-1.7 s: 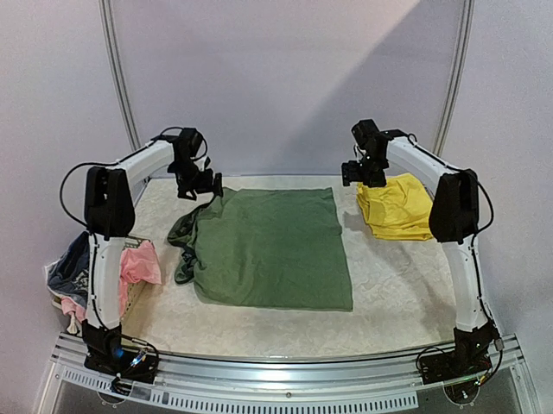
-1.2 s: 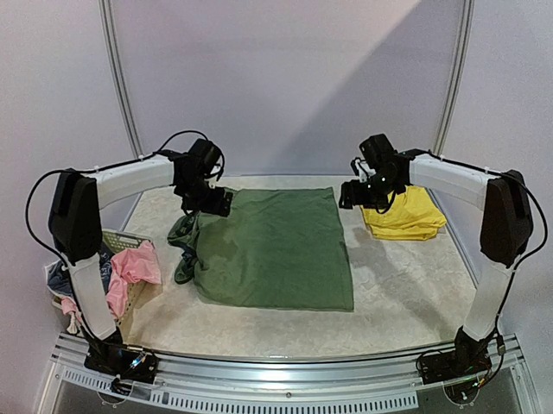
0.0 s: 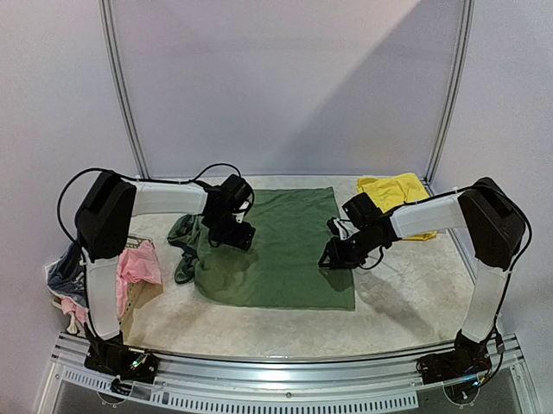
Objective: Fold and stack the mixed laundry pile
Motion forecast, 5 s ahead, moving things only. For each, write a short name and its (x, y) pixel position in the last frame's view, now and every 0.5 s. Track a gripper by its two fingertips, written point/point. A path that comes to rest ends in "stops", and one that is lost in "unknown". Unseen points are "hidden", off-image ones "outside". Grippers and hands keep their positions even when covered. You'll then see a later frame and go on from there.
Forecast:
green tank top: (267, 248) (273, 246) (280, 246) (283, 246) (283, 246) (283, 246) (283, 246) (280, 245) (276, 243) stops
robot's left gripper: (228, 240)/(249, 247) (241, 243)/(261, 249) (255, 243)/(278, 252) (173, 216)/(197, 220) (173, 236)/(190, 238) (176, 228)/(188, 229) (178, 233)/(185, 234) (180, 214)/(180, 214) (168, 177)/(168, 177) (157, 187)/(174, 185) (163, 193)/(187, 193)
robot's right gripper: (321, 264)/(332, 266) (334, 261)/(343, 263) (351, 259)/(362, 261) (348, 256)/(362, 258) (348, 257)/(362, 259) (347, 257)/(362, 259) (347, 257)/(362, 259) (347, 256)/(362, 258) (348, 256)/(363, 258) (346, 255)/(361, 257) (319, 241)/(336, 240)

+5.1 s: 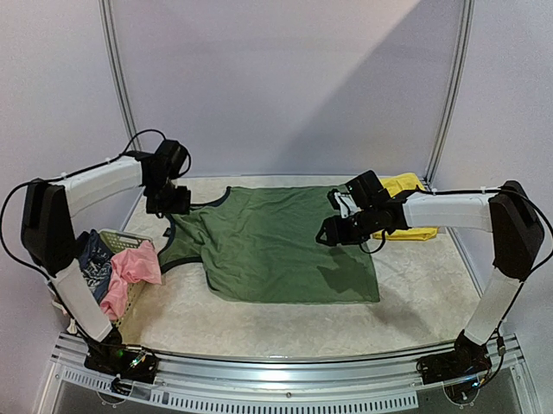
robot's left gripper: (162, 210)/(186, 211) (165, 263)/(184, 265) (164, 264)/(173, 265) (160, 260)/(160, 260) (152, 264)/(152, 264) (156, 252)/(175, 257) (188, 256)/(209, 265) (214, 287)/(229, 296) (218, 297)/(228, 303) (222, 295)/(224, 296) (222, 295)/(222, 295)
robot's right gripper: (317, 240)/(334, 239) (314, 248)/(330, 248) (318, 255)/(334, 255) (328, 263)/(345, 263) (337, 258)/(354, 259) (330, 255)/(348, 254) (360, 252)/(380, 253) (380, 277)/(403, 280) (377, 285)/(400, 288) (375, 293)/(393, 294) (382, 293)/(386, 293)

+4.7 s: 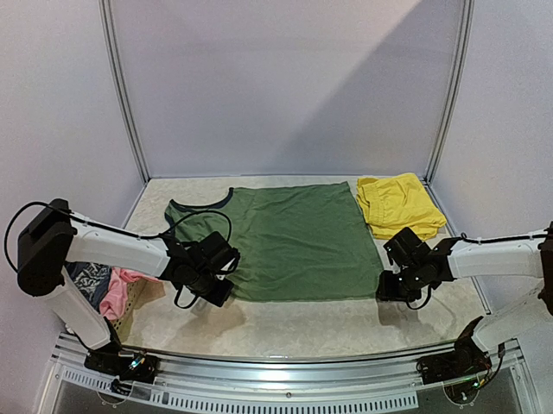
green tank top: (276, 242) (275, 239) (274, 236) (273, 233) (272, 230) (272, 230) (272, 230) (272, 230) (277, 234) (282, 239) (283, 240)
robot's left gripper: (223, 294)/(224, 295) (220, 297)/(221, 297) (221, 288)/(221, 288) (217, 263)/(218, 264) (217, 248)/(218, 249) (219, 248)/(222, 250) (197, 225)/(217, 232) (228, 247)/(241, 252) (236, 254)/(247, 259) (239, 267)/(251, 271) (206, 255)/(225, 263)
robot's right gripper: (377, 294)/(392, 295) (385, 293)/(386, 293) (386, 272)/(387, 272) (380, 245)/(381, 245) (380, 239)/(381, 239) (373, 239)/(379, 239) (370, 219)/(391, 221) (344, 240)/(357, 240) (351, 254)/(363, 254) (369, 267)/(382, 268) (357, 253)/(372, 252)

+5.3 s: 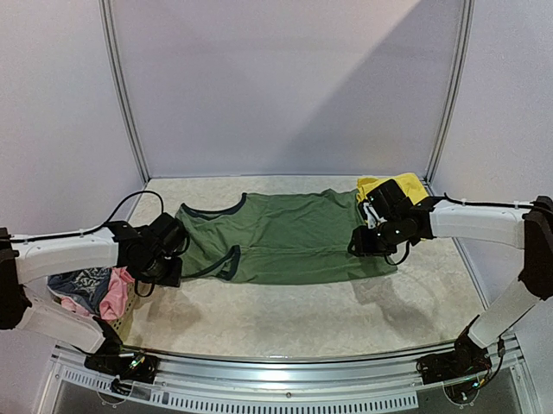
robot's left gripper: (161, 275)/(178, 278) (148, 277)/(163, 276) (158, 277)/(168, 274) (166, 270)/(166, 270) (160, 247)/(160, 246) (150, 234)/(170, 228) (188, 190)/(204, 186) (230, 185)/(243, 183) (240, 198)/(251, 196) (249, 196)/(249, 196) (230, 197)/(230, 197)
robot's right gripper: (349, 250)/(364, 250) (345, 251)/(360, 251) (345, 252)/(360, 252) (345, 252)/(360, 252) (348, 256)/(364, 256) (347, 250)/(362, 250) (332, 222)/(350, 221) (335, 204)/(351, 205) (337, 219)/(354, 219) (338, 221)/(354, 222) (330, 184)/(346, 186)

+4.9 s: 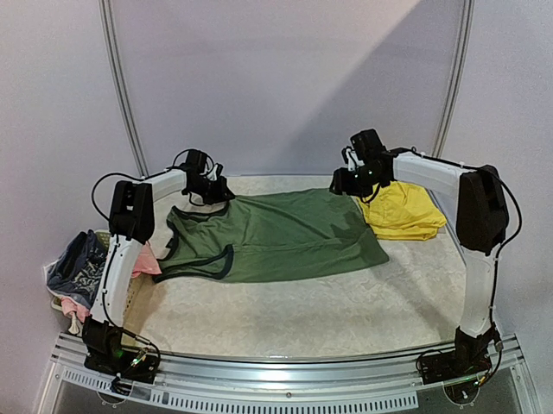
robot's left gripper: (232, 197)/(232, 197) (229, 197)/(230, 197) (231, 197)/(231, 197) (234, 198)/(234, 198) (234, 199)/(234, 199) (234, 199)/(234, 199) (234, 199)/(234, 199) (231, 189)/(231, 189) (228, 197)/(228, 197) (229, 199)/(229, 198) (229, 220)/(230, 220)
robot's right gripper: (331, 190)/(347, 192) (335, 177)/(348, 181) (337, 167)/(347, 175) (335, 176)/(342, 183) (337, 178)/(340, 181) (338, 180)/(339, 182) (338, 182)/(338, 182) (346, 169)/(346, 170) (346, 175)/(346, 176) (351, 172)/(351, 173) (357, 195)/(357, 196)

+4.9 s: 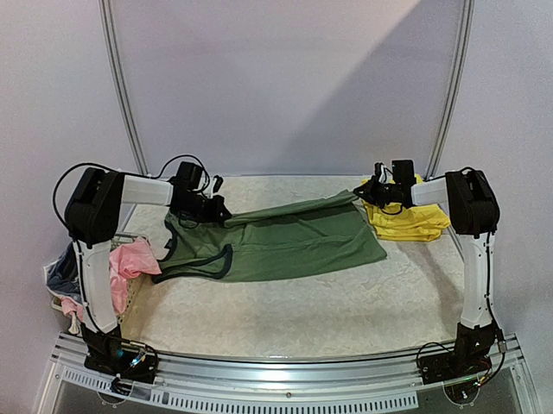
green tank top: (272, 242) (272, 243) (272, 243) (272, 243) (272, 243) (272, 244) (268, 251) (264, 257) (261, 260) (260, 260) (255, 262)
robot's left gripper: (230, 216)/(230, 216) (230, 224)/(231, 224) (229, 223)/(234, 222) (221, 204)/(236, 205) (235, 239)/(245, 240) (235, 250)/(243, 251) (230, 231)/(238, 232) (228, 223)/(236, 226) (203, 204)/(215, 206) (204, 209)/(215, 209) (219, 202)/(228, 201)
robot's right gripper: (356, 191)/(356, 191) (360, 198)/(360, 199) (364, 208)/(365, 209) (357, 183)/(366, 189) (336, 195)/(344, 198) (340, 211)/(347, 213) (347, 232)/(355, 234) (321, 269)/(330, 270) (337, 260)/(352, 259) (323, 269)/(337, 268) (313, 282)/(326, 281)

